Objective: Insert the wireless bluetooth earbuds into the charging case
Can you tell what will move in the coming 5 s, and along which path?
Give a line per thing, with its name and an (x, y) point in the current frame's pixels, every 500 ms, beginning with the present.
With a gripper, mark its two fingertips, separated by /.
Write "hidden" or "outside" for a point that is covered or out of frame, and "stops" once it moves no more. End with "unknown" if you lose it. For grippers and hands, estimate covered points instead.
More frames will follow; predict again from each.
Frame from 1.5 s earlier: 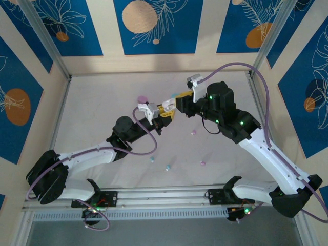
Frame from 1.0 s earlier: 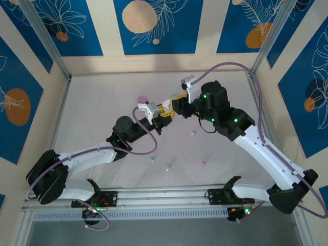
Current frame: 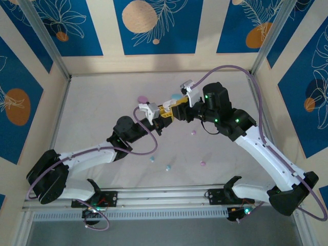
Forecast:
white charging case: (170, 105) (171, 105) (173, 105) (176, 107) (179, 109) (180, 111) (180, 111) (178, 111) (163, 117) (142, 130) (138, 135)
robot's left gripper: (172, 108)/(175, 111) (173, 107)/(175, 110) (174, 107)/(176, 111) (177, 110)/(179, 114) (180, 112)/(182, 116) (181, 113)/(183, 116) (181, 114)/(183, 118) (180, 112)/(182, 116) (158, 112)/(161, 113) (142, 134)/(145, 133) (137, 136)/(142, 135)
robot's right gripper: (171, 107)/(177, 103) (174, 105)/(183, 101) (178, 102)/(187, 99) (188, 92)/(197, 94) (180, 93)/(189, 97) (177, 101)/(186, 104) (178, 104)/(185, 106) (178, 108)/(185, 110) (194, 104)/(204, 107) (191, 107)/(200, 112) (190, 107)/(199, 112)

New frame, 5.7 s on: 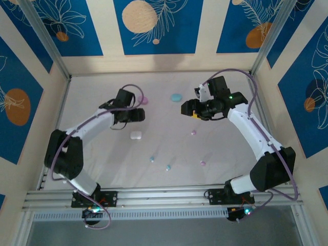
pink charging case: (142, 100) hidden hidden hidden hidden hidden hidden (165, 134) (165, 133) (165, 132) (165, 130)
robot's left gripper: (130, 117)/(141, 116) (137, 104)/(150, 107) (136, 102)/(149, 107) (138, 100)/(150, 104) (141, 101)/(148, 103) (155, 122)/(163, 124) (158, 133)/(170, 136) (140, 114)/(154, 115) (120, 116)/(135, 114) stops
robot's right gripper: (181, 112)/(191, 115) (182, 113)/(192, 116) (182, 114)/(192, 117) (182, 116)/(193, 119) (182, 115)/(193, 118) (192, 117)/(203, 121) (194, 122)/(205, 123) (175, 139)/(183, 132) (166, 141)/(173, 132) (165, 140)/(170, 133) (166, 139)/(169, 134)

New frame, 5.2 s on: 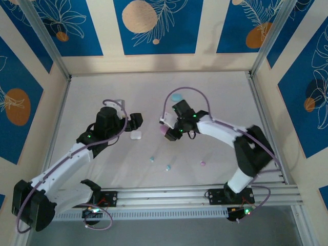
pink charging case: (166, 130) (167, 116) (167, 114) (168, 112) (169, 111) (170, 111) (171, 111) (171, 113) stops
robot's left gripper: (126, 117)/(140, 115) (152, 115)/(161, 115) (165, 113)/(168, 113) (165, 111)/(166, 110) (168, 109)/(169, 108) (168, 109)/(169, 108) (167, 109)/(170, 106) (161, 110)/(165, 120) (166, 115)/(169, 124) (168, 115)/(170, 122) (169, 116)/(170, 123)
robot's right gripper: (167, 135)/(170, 130) (167, 123)/(169, 117) (166, 123)/(169, 116) (171, 120)/(176, 109) (169, 119)/(173, 108) (169, 116)/(172, 108) (171, 115)/(174, 109) (174, 117)/(174, 111) (172, 119)/(172, 113) stops

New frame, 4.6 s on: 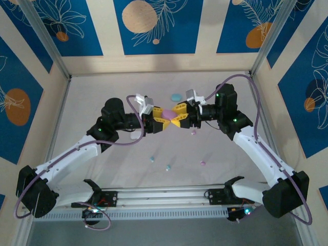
pink charging case: (170, 115) (170, 115) (170, 115) (172, 114) (173, 113) (169, 110) (166, 108) stops
robot's left gripper: (168, 115)/(170, 122) (169, 115)/(170, 122) (169, 116)/(171, 122) (169, 112)/(171, 118) (172, 116)/(173, 122) (168, 114)/(170, 120) (164, 110)/(167, 116) stops
robot's right gripper: (171, 120)/(171, 113) (172, 120)/(171, 114) (172, 120)/(171, 113) (173, 115)/(172, 107) (173, 107)/(175, 100) (178, 102)/(182, 95) (200, 102)/(206, 105) (193, 124)/(197, 127) (192, 132)/(197, 135) (190, 131)/(194, 132) (187, 129)/(191, 130)

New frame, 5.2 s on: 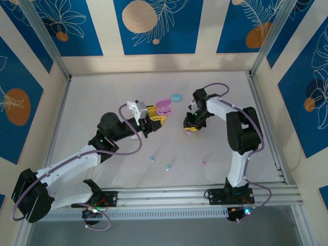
pink earbud: (189, 133) (188, 134) (188, 135) (188, 136) (188, 137) (188, 137) (187, 134) (185, 130) (184, 125) (182, 119) (180, 113)
robot's right gripper: (185, 129)/(190, 129) (184, 130)/(190, 130) (182, 131)/(188, 130) (183, 133)/(188, 133) (183, 136)/(189, 135) (184, 135)/(189, 134) (184, 136)/(189, 134) (185, 136)/(189, 135) (183, 132)/(186, 132) (179, 108)/(179, 110) (180, 102)/(180, 104)

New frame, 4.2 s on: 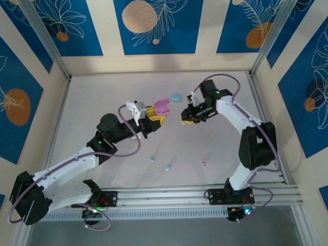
pink earbud: (183, 123) (182, 117) (180, 110) (177, 107) (173, 109) stops
robot's right gripper: (181, 121)/(183, 122) (179, 105)/(179, 106) (180, 102)/(180, 103) (175, 104)/(175, 105) (171, 106)/(172, 107) (170, 107)/(171, 107) (170, 107)/(170, 107) (169, 107)/(170, 107) (170, 107)/(172, 107) (171, 106)/(174, 106) (172, 106)/(174, 106)

